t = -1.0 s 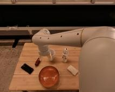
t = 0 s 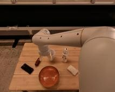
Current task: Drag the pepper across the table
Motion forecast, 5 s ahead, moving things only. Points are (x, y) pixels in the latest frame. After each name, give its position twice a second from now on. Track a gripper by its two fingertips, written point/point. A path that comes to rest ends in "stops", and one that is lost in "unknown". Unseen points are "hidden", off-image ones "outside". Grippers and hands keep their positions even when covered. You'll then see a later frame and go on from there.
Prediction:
dark red pepper: (38, 62) (38, 62) (38, 62) (38, 62) (38, 62) (38, 62) (38, 62) (38, 61) (39, 61) (40, 61) (38, 57)
robot's right gripper: (40, 61)/(52, 59) (40, 61)/(52, 59) (40, 61)/(52, 59) (40, 61)/(52, 59) (40, 61)/(52, 59) (35, 59)/(45, 58) (33, 59)/(43, 58) (34, 59)/(43, 58) (35, 60)/(43, 60) (39, 59)/(41, 59) (38, 56)/(40, 56)

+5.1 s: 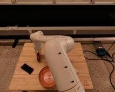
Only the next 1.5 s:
dark red pepper: (38, 56) (36, 54) (34, 51) (32, 49)
robot's right gripper: (38, 55)/(39, 55) (36, 53)/(37, 52) (30, 50)/(37, 49) (26, 49)/(36, 47)

